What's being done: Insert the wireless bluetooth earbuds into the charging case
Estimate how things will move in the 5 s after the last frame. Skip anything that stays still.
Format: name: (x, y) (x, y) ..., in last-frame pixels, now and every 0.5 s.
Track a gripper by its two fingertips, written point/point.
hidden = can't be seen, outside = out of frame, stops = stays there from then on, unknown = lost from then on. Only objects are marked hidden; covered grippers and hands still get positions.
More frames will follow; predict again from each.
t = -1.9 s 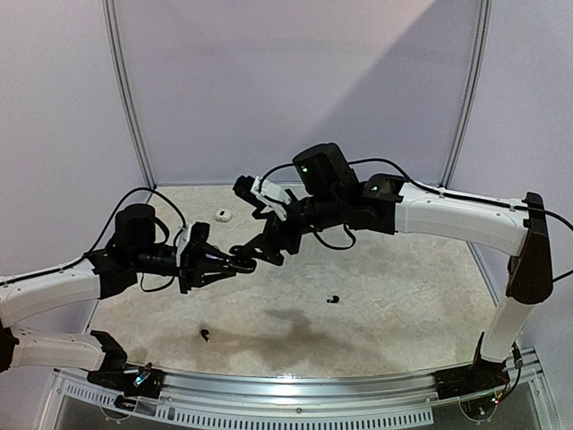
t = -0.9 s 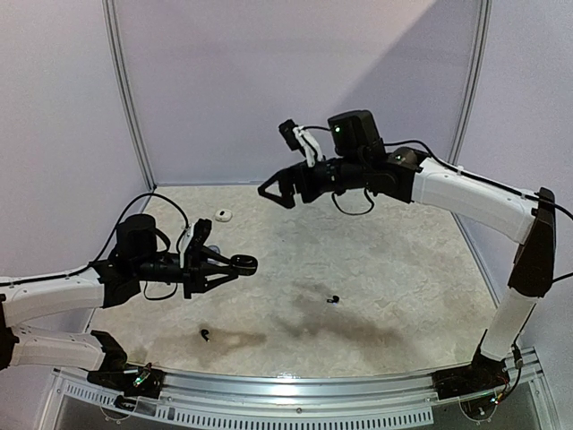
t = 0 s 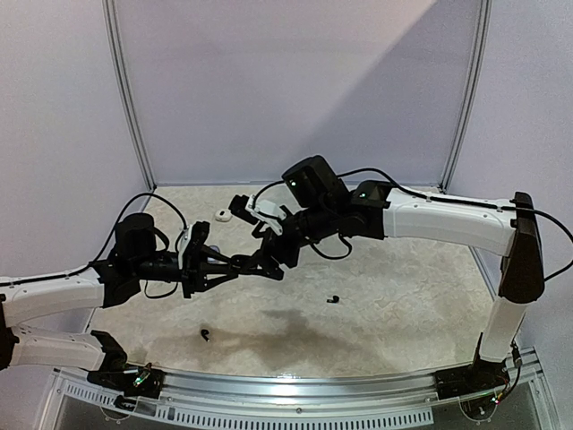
robot's right gripper: (244, 268)/(256, 234) (247, 259)/(261, 228) (245, 252)/(260, 223) (257, 214)/(282, 198) (321, 258)/(350, 258) (304, 289)/(317, 284) (313, 297)/(318, 295) (325, 304)/(328, 303) (337, 312)/(340, 311) (331, 284)/(342, 280) (322, 279)/(335, 275)

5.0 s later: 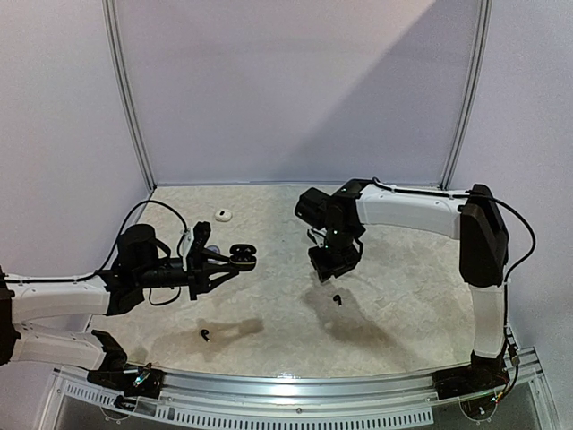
black charging case: (243, 258) (243, 258) (243, 258) (243, 258) (241, 254) (236, 236) (234, 226) (234, 224) stops
black earbud: (338, 299) (338, 299) (338, 299) (337, 298) (321, 267) (275, 204) (244, 206) (236, 217) (233, 220) stops
robot's left gripper: (236, 264)/(238, 271) (236, 264)/(238, 271) (236, 264)/(238, 272) (236, 264)/(238, 272) (235, 260)/(237, 269) (229, 238)/(233, 247) (227, 229)/(232, 239) stops
robot's right gripper: (322, 280)/(335, 275) (325, 290)/(343, 282) (332, 301)/(344, 295) (334, 299)/(340, 296) (318, 270)/(322, 268) (267, 185)/(271, 181) (242, 204)/(244, 197) (237, 222)/(239, 215) (239, 218)/(241, 211) stops

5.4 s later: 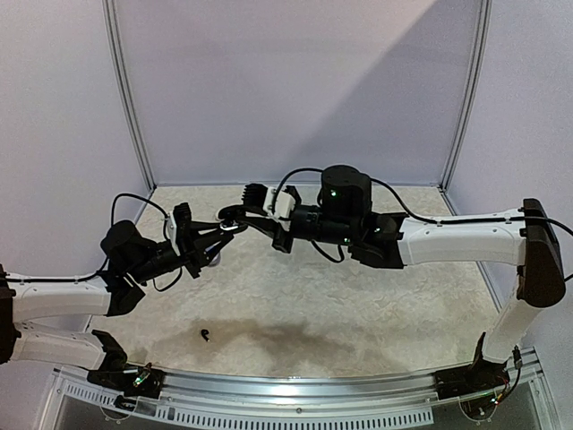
black charging case: (233, 220) (233, 220) (233, 220) (233, 220) (232, 219) (231, 216) (225, 211) (188, 198) (163, 190) stops
robot's left gripper: (228, 226)/(232, 236) (228, 227)/(232, 236) (228, 226)/(232, 236) (228, 227)/(232, 236) (228, 227)/(232, 236) (228, 226)/(232, 234) (221, 218)/(226, 224) (171, 198)/(177, 201) (161, 202)/(167, 204) stops
robot's right gripper: (239, 217)/(241, 210) (239, 217)/(241, 210) (238, 217)/(240, 208) (237, 221)/(240, 210) (236, 222)/(240, 208) (233, 217)/(241, 196) (239, 151)/(258, 136) (225, 243)/(250, 238) (179, 328)/(199, 313) (195, 331)/(205, 322) (220, 337)/(225, 332)

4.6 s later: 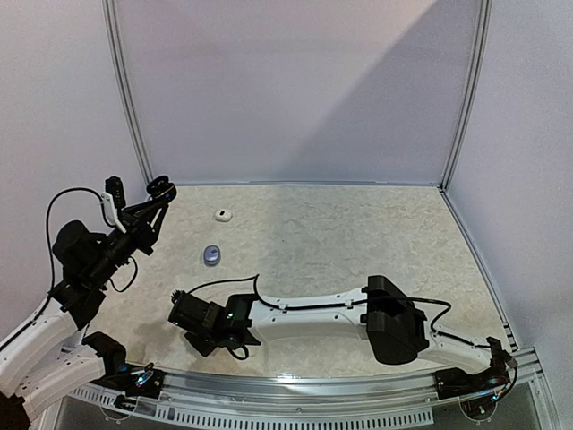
black charging case: (162, 189) (161, 189) (173, 196) (181, 202) (184, 204) (184, 204) (184, 204) (185, 205) (186, 202) (185, 194) (181, 187)
robot's left gripper: (160, 202)/(166, 204) (159, 201)/(165, 203) (171, 209)/(176, 211) (181, 215)/(186, 219) (181, 215)/(186, 219) (181, 215)/(186, 219) (181, 215)/(186, 219) (181, 215)/(186, 219) (184, 216)/(188, 221) (183, 202)/(189, 209) (178, 195)/(185, 203)
robot's right gripper: (200, 334)/(206, 328) (240, 338)/(245, 334) (301, 344)/(311, 336) (267, 312)/(294, 299) (291, 328)/(316, 325) (301, 341)/(313, 340) (300, 344)/(312, 343) (303, 344)/(310, 343) (284, 296)/(290, 294) (206, 159)/(213, 159) (170, 175)/(177, 172)

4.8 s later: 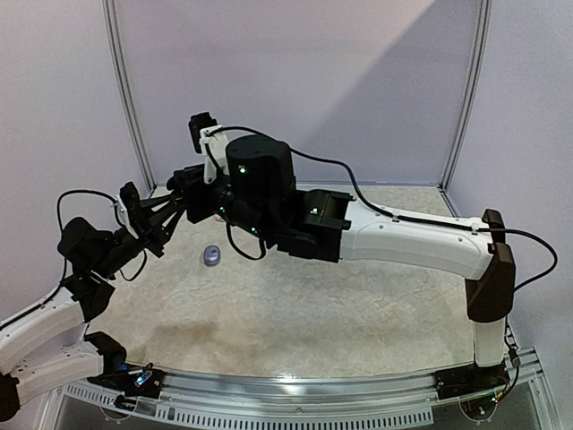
black charging case: (182, 188) (180, 185) (180, 185) (179, 184) (179, 184) (180, 184) (182, 186) (185, 189) (188, 195) (192, 200) (194, 202)
robot's left gripper: (179, 195)/(185, 203) (178, 193)/(184, 201) (178, 194)/(184, 201) (177, 193)/(184, 200) (178, 193)/(184, 201) (178, 194)/(185, 201) (180, 196)/(186, 203) (181, 197)/(187, 204) (185, 202)/(190, 208) (188, 207)/(192, 213) (191, 211)/(194, 216)
robot's right gripper: (177, 175)/(184, 172) (170, 172)/(177, 170) (170, 182)/(177, 179) (173, 180)/(180, 177) (173, 180)/(180, 177) (173, 184)/(180, 181) (174, 187)/(184, 183) (176, 188)/(186, 184) (176, 192)/(190, 186) (175, 200)/(195, 190) (179, 203)/(203, 189)

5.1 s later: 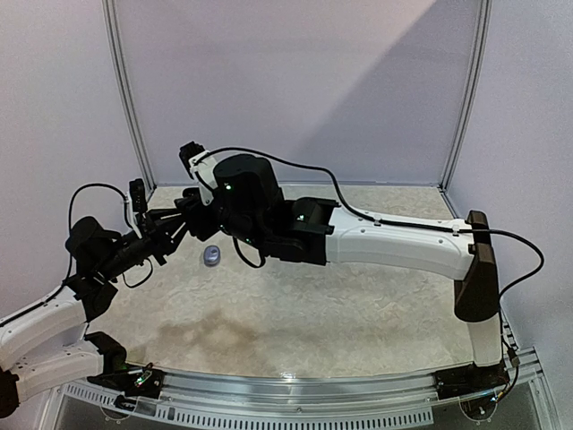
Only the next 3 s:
black charging case: (194, 202) (205, 217) (211, 230) (213, 231) (206, 243) (183, 264) (176, 271)
robot's left gripper: (191, 211)/(194, 216) (198, 223)/(202, 233) (198, 228)/(201, 240) (204, 229)/(208, 238) (199, 252)/(204, 250) (174, 275)/(187, 266) (147, 252)/(173, 240)
robot's right gripper: (178, 202)/(202, 187) (188, 155)/(215, 144) (199, 209)/(221, 202) (240, 223)/(268, 217) (343, 235)/(380, 240) (371, 219)/(406, 230) (389, 191)/(422, 204)

